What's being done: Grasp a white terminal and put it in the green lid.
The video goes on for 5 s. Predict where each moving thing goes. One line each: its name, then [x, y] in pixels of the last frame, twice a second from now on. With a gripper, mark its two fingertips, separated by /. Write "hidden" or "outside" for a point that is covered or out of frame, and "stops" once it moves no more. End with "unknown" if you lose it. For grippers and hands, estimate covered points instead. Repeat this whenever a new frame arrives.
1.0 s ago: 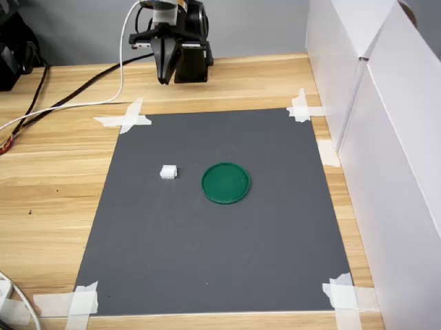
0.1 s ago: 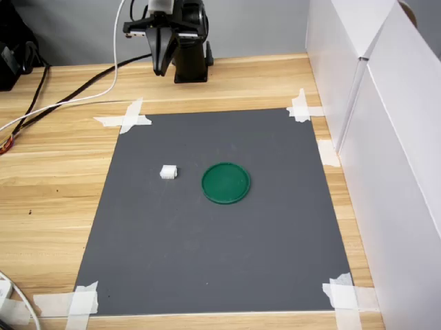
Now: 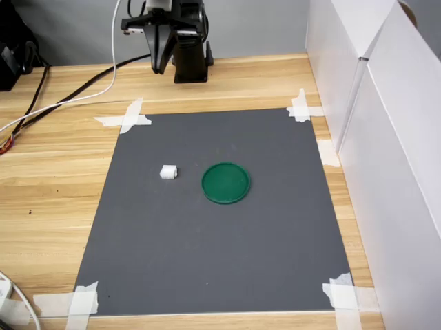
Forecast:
gripper: [160, 76]/[160, 76] [143, 72]/[143, 72] [140, 92]/[140, 92] [142, 111]/[142, 111] [150, 122]/[148, 124] [161, 127]/[135, 144] [178, 117]/[157, 138] [172, 141]/[153, 163] [175, 152]/[157, 174] [177, 158]/[160, 180] [177, 161]/[162, 180]

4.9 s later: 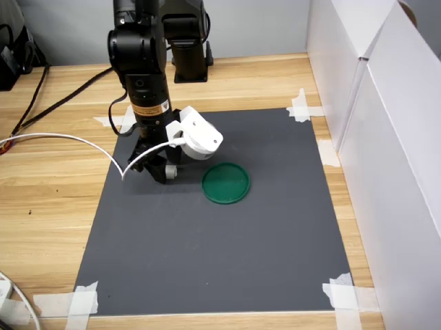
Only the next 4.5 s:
white terminal: [169, 172] [185, 159] [202, 146] [216, 141] [219, 164] [219, 177] stops
gripper: [177, 160]/[161, 181] [174, 162]/[166, 173] [181, 127]/[171, 138] [217, 138]/[209, 150] [219, 165]/[211, 177] [222, 163]/[211, 182] [230, 158]/[212, 183] [231, 96]/[231, 96] [202, 14]/[202, 14] [149, 46]/[149, 46]

